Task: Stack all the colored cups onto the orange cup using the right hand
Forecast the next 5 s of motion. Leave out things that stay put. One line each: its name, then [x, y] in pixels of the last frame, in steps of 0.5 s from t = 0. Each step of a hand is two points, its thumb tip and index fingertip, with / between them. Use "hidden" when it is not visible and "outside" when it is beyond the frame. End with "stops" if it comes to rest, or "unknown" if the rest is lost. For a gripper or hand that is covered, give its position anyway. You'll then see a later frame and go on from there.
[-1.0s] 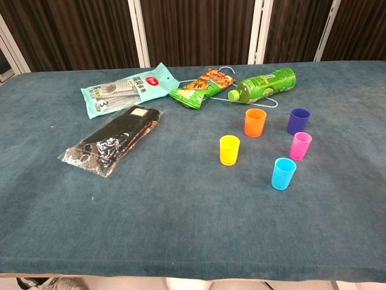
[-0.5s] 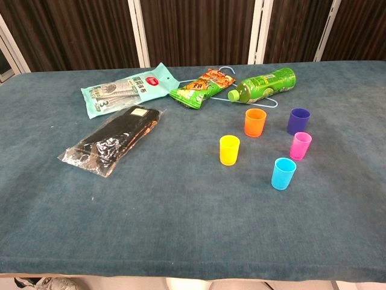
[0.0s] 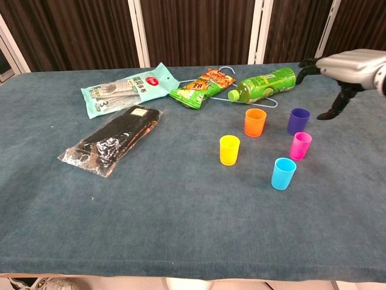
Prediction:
dark purple cup: [298, 121] [298, 121] [295, 114] [275, 91] [260, 107] [256, 121] hidden hidden hidden [256, 121] [256, 121]
yellow cup: [229, 150] [229, 150] [229, 150] [229, 150] [229, 150] [229, 150] [230, 149] [231, 145] [245, 117] [263, 91] [258, 109]
right robot hand: [318, 118]/[297, 83] [303, 125]/[289, 106] [295, 117]/[287, 106] [274, 95]/[267, 82] [258, 111]/[248, 94] [255, 125]/[231, 84] [248, 153]/[221, 120] [236, 151]/[221, 133] [244, 124]/[236, 112] [260, 97]/[254, 85] [256, 114]/[246, 96]

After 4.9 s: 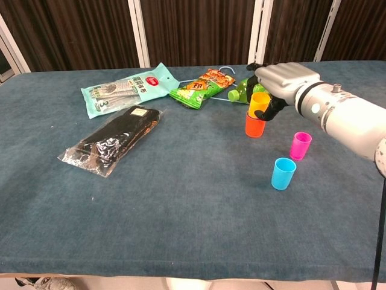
yellow cup: [259, 106] [256, 120] stops
light blue cup: [283, 173] [283, 173] [283, 173] [283, 173] [274, 132] [265, 89] [260, 108] [256, 120] stops
pink cup: [300, 146] [300, 146] [300, 146] [300, 146] [300, 146] [300, 146] [300, 146] [300, 146] [300, 146] [300, 144] [290, 123]
right robot hand: [256, 112]/[249, 101] [258, 123]/[235, 82] [302, 181]/[261, 145] [289, 180]/[271, 166] [279, 138]/[267, 122] [266, 94]/[260, 80] [267, 105]/[254, 76] [291, 125]/[269, 87] [318, 147]/[293, 118] [306, 149]/[291, 133] [292, 130]/[284, 117]

